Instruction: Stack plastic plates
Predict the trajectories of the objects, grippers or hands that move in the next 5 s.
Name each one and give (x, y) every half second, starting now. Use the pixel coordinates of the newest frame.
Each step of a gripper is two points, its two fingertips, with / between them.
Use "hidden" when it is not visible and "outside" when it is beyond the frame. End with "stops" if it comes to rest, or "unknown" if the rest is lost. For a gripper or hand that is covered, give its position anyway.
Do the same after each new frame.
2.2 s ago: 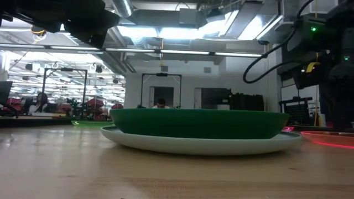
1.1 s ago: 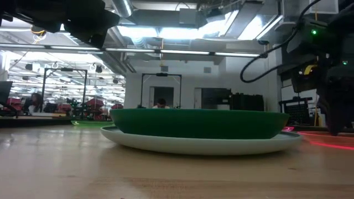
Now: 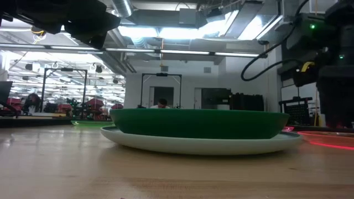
translucent orange plate: (339, 140) (339, 140) (337, 140) (331, 138) (328, 131) (301, 90) (250, 66) (201, 86) (193, 107) hidden hidden
robot's left gripper: (117, 21)/(104, 12) (117, 21)/(104, 12) (116, 23)/(104, 14) (116, 24)/(104, 15) (117, 25)/(105, 16) (117, 25)/(104, 16) (117, 25)/(104, 15) (117, 24)/(105, 15) (117, 24)/(105, 15) (116, 24)/(103, 14) (147, 36)/(145, 30)
robot's right gripper: (335, 119)/(336, 122) (332, 124)/(332, 127) (338, 134)/(337, 135) (337, 135)/(337, 135) (331, 113)/(331, 113) (302, 71)/(302, 71) (243, 50)/(243, 50) (215, 80)/(215, 80) (208, 95)/(208, 95) (211, 77)/(213, 87) (219, 32)/(215, 40)

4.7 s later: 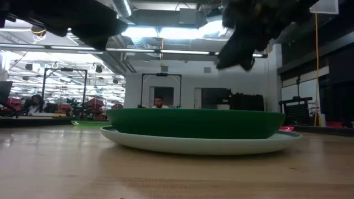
translucent green plate with orange tape: (93, 124) (93, 124) (93, 124) (93, 124) (93, 124) (93, 124) (92, 122) (96, 120) (108, 111) (126, 97) (153, 80)
robot's left gripper: (125, 26)/(115, 18) (148, 53)/(148, 50) (126, 92)/(128, 93) (103, 103)/(105, 105) (100, 116)/(100, 118) (98, 123)/(98, 126) (97, 125)/(97, 126) (100, 121)/(100, 121) (105, 110)/(105, 110) (120, 89)/(120, 89) (139, 45)/(139, 45)
robot's right gripper: (218, 52)/(217, 61) (223, 41)/(219, 48) (225, 44)/(220, 50) (221, 43)/(218, 48) (229, 62)/(226, 67) (227, 62)/(225, 66) (225, 64)/(224, 67) (222, 57)/(221, 61) (214, 39)/(213, 44) (213, 43)/(213, 44) (214, 43)/(213, 44)

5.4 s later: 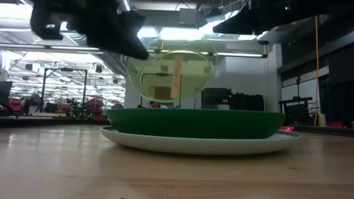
translucent green plate with orange tape: (172, 70) (175, 90) (177, 102) hidden hidden hidden hidden hidden hidden hidden hidden
robot's left gripper: (145, 56)/(145, 56) (139, 91)/(139, 91) (143, 82)/(135, 82) (144, 54)/(139, 49) (156, 61)/(157, 59) (167, 77)/(170, 75) (160, 96)/(163, 95) (151, 116)/(156, 115) (155, 124)/(159, 122) (158, 126)/(162, 124) (163, 124)/(166, 123)
robot's right gripper: (212, 23)/(212, 24) (215, 28)/(214, 28) (215, 29)/(215, 29) (215, 29)/(215, 30) stops

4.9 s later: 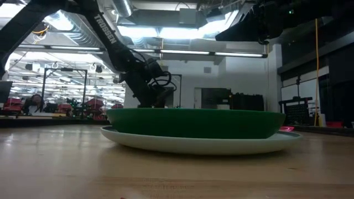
translucent green plate with green tape: hidden hidden hidden hidden hidden (179, 90) (181, 86) (177, 89) (171, 97) (175, 97) hidden
robot's left gripper: (163, 124)/(167, 122) (161, 125)/(164, 124) (155, 128)/(157, 127) (156, 125)/(156, 125) (160, 101)/(160, 101) (165, 84)/(165, 84) (172, 79)/(172, 79) (172, 73)/(172, 73) (166, 84)/(166, 84) (168, 82)/(168, 81) (163, 61)/(163, 58)

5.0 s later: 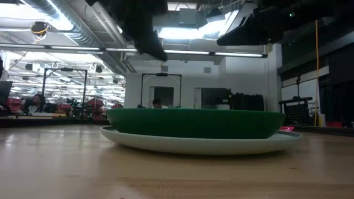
translucent pink plate: (271, 129) (271, 129) (271, 129) (271, 129) (272, 129) (272, 129) hidden hidden (211, 101) (196, 96) (189, 98)
robot's left gripper: (163, 61)/(163, 58) (159, 57)/(157, 55) (138, 57)/(134, 55) stops
robot's right gripper: (217, 36)/(217, 36) (217, 42)/(219, 41) (228, 78)/(232, 77) (246, 105)/(250, 103) (252, 121)/(258, 119) (255, 128)/(260, 126) (255, 127)/(256, 127) (234, 115)/(234, 115) (205, 91)/(205, 91) (200, 82)/(200, 82) (196, 78)/(196, 78)

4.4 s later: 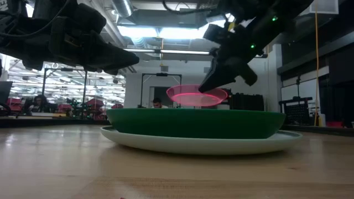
translucent pink plate: (197, 96) (190, 98) (183, 100) (180, 109) (180, 113) (180, 114) hidden hidden hidden hidden hidden
robot's left gripper: (138, 59)/(134, 57) (138, 59)/(134, 57) (138, 60)/(135, 58) (138, 60)/(135, 58) (138, 60)/(135, 58) (138, 60)/(135, 58) (138, 63)/(135, 61) (137, 62)/(134, 60) (138, 60)/(135, 57) (139, 61)/(136, 59) (136, 50)/(135, 49)
robot's right gripper: (199, 84)/(199, 84) (197, 76)/(197, 76) (198, 90)/(198, 90) (198, 83)/(196, 84) (201, 79)/(191, 83) (183, 93)/(183, 92) (187, 110)/(184, 109) (191, 52)/(187, 57) (227, 49)/(223, 55) (247, 42)/(244, 48) (264, 46)/(263, 47)

